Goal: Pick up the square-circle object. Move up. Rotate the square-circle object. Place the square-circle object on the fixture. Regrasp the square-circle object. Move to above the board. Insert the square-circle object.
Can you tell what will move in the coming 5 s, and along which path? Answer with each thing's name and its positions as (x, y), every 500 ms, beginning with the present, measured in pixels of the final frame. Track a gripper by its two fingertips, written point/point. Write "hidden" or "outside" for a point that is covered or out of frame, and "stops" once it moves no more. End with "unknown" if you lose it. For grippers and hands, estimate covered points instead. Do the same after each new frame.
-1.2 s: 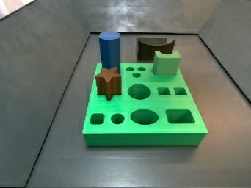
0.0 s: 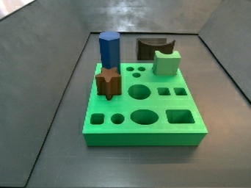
red square-circle object: hidden hidden hidden hidden (104, 22) (97, 46) (97, 65) (105, 77) (106, 88) (102, 97) (103, 104)
gripper: outside outside outside outside (122, 15)/(91, 17) (108, 50)/(80, 54) (113, 61)/(88, 65) (121, 75)/(98, 79) (124, 87)/(102, 90) (111, 94)/(90, 96) (113, 100)/(91, 102)

